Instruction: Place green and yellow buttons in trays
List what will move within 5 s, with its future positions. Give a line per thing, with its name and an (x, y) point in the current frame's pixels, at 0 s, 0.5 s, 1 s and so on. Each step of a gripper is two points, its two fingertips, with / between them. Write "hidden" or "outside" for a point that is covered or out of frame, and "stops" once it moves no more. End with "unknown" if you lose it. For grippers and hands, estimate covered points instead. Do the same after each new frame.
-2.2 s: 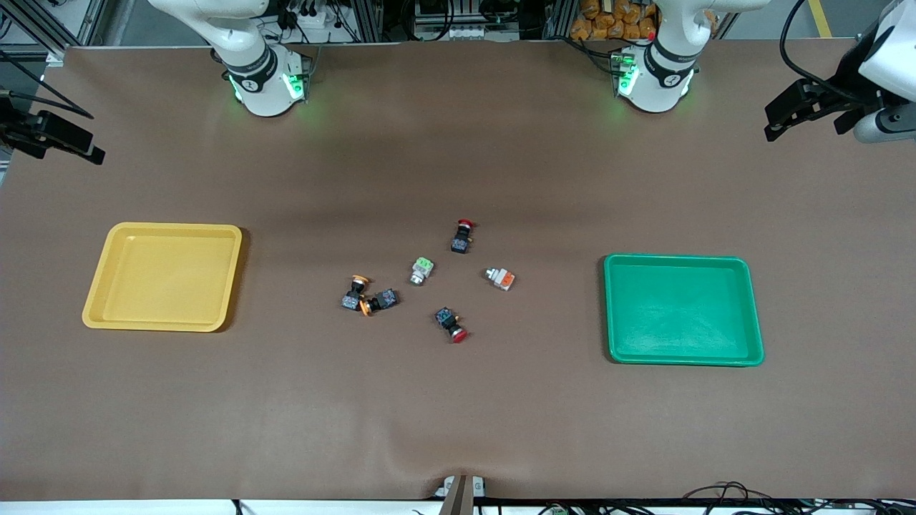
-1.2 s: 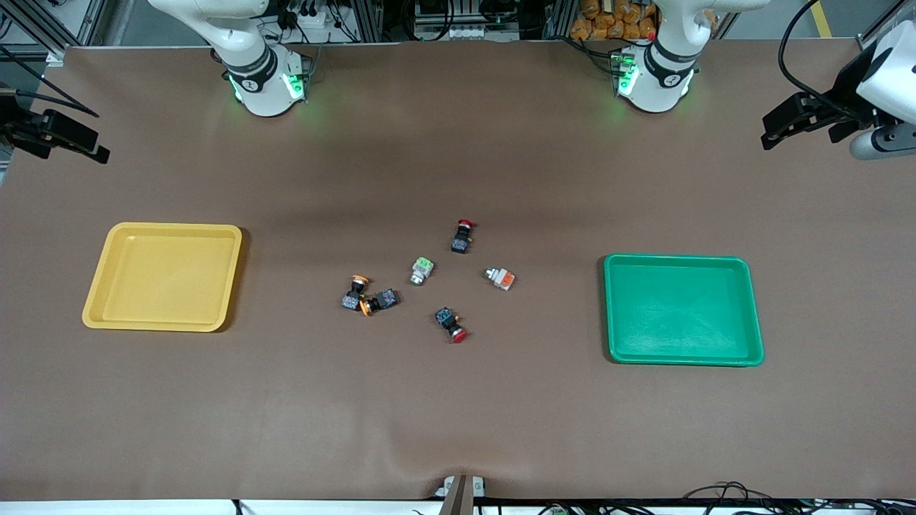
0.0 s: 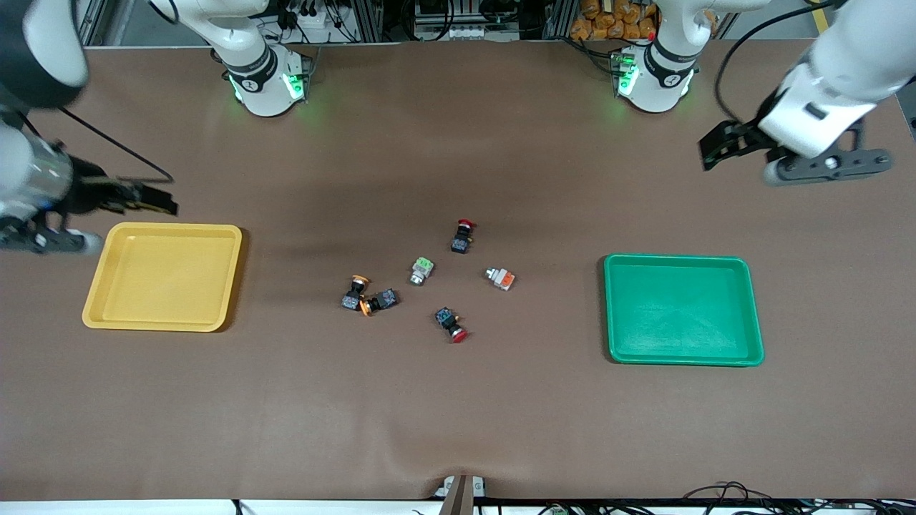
black button with yellow cap: (355, 293) (355, 293) (355, 293) (355, 293) (355, 293) (355, 293) (355, 293) (354, 294) (342, 297) (298, 304) (193, 299)
white button with orange block: (499, 279) (499, 279) (499, 279) (499, 279) (499, 279) (499, 279) (499, 279) hidden hidden (509, 292) (555, 301)
robot's left gripper: (707, 167)/(765, 162) (618, 207)/(666, 190) (561, 229)/(600, 205) (527, 247)/(559, 220) (501, 261)/(526, 232) (493, 273)/(512, 243) (487, 284)/(502, 253) (490, 290)/(505, 259) (493, 287)/(501, 270) (506, 300)/(512, 285) (557, 307)/(564, 291)
robot's right gripper: (125, 208)/(174, 208) (190, 254)/(233, 257) (266, 278)/(307, 282) (308, 295)/(345, 297) (328, 282)/(365, 283) (336, 281)/(372, 282) (341, 280)/(373, 282) (351, 280)/(367, 281) (350, 281)/(365, 282) (296, 293)/(313, 294) (181, 290)/(197, 288)

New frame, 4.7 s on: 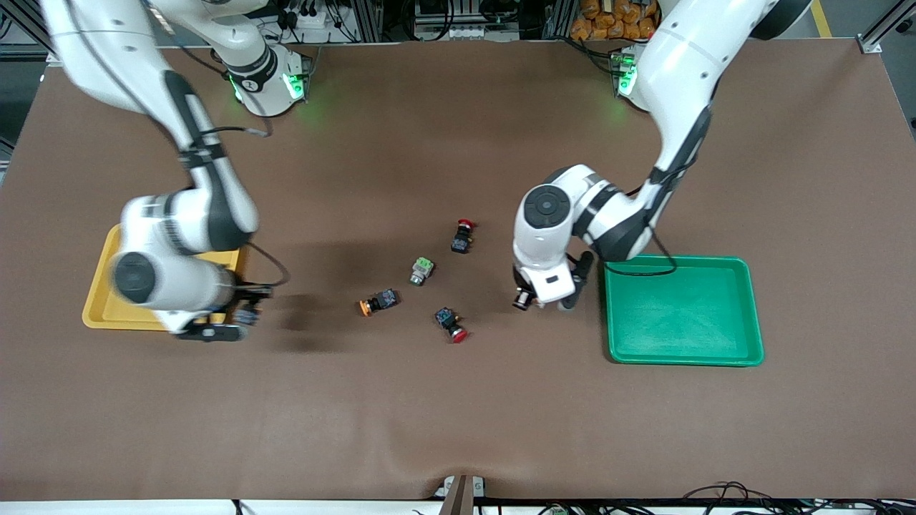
black button with yellow cap: (250, 306) (159, 295) hidden hidden (153, 276) stops
black button with yellow cap: (379, 302) (379, 302) (379, 302) (379, 302) (379, 302) (379, 302) (379, 302) (379, 302) (379, 302) (374, 307) (301, 319)
white button with orange block: (527, 296) (574, 303) (617, 302) (658, 300) (681, 302) (696, 306) (706, 306) (706, 306) (706, 306) hidden (706, 306)
robot's left gripper: (526, 304)/(533, 289) (574, 308)/(582, 293) (632, 307)/(642, 293) (647, 301)/(658, 287) (670, 302)/(681, 289) (685, 308)/(697, 297) (698, 310)/(711, 302) (698, 313)/(724, 299) (689, 317)/(720, 298) (638, 311)/(666, 286) (590, 307)/(615, 279)
robot's right gripper: (247, 293)/(265, 293) (154, 281)/(170, 278) (169, 286)/(200, 277) (213, 299)/(250, 296) (276, 297)/(313, 306) (313, 295)/(343, 317) (366, 290)/(390, 318) (366, 293)/(389, 320) (368, 293)/(390, 316) (371, 303)/(382, 314) (293, 317)/(308, 325)

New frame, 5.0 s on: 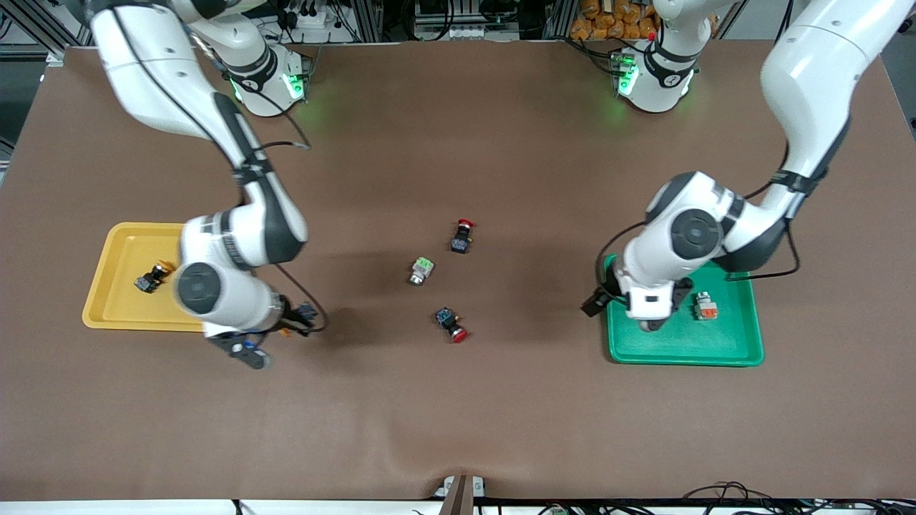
black button with yellow cap: (298, 319) (209, 304) (172, 299) (160, 298) stops
robot's left gripper: (587, 307)/(612, 278) (519, 302)/(540, 269) (469, 309)/(489, 274) (430, 307)/(446, 272) (416, 297)/(433, 265) (414, 290)/(430, 259) (415, 288)/(431, 258) (414, 288)/(430, 258) (413, 289)/(429, 260) (413, 284)/(425, 263) (417, 293)/(428, 272)
robot's right gripper: (289, 317)/(305, 325) (201, 306)/(218, 309) (158, 300)/(192, 297) (169, 296)/(207, 290) (180, 268)/(220, 272) (106, 248)/(152, 253) (80, 213)/(130, 217) (63, 192)/(114, 198) (43, 187)/(97, 193) (46, 178)/(101, 185) (50, 174)/(104, 180)

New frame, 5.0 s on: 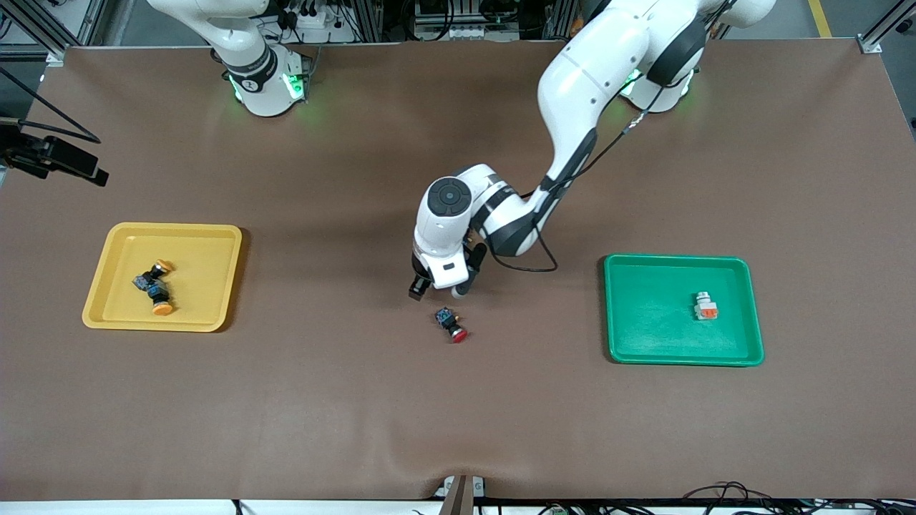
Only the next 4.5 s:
white button with green block: (424, 279) (471, 300) (529, 318) (601, 331) (655, 333) (674, 328) stops
robot's left gripper: (418, 294)/(429, 272) (461, 308)/(472, 283) (519, 329)/(533, 303) (591, 331)/(607, 306) (646, 335)/(664, 315) (667, 333)/(687, 316) (669, 336)/(701, 314) (676, 316)/(714, 294) (691, 289)/(736, 269) (720, 243)/(775, 229)

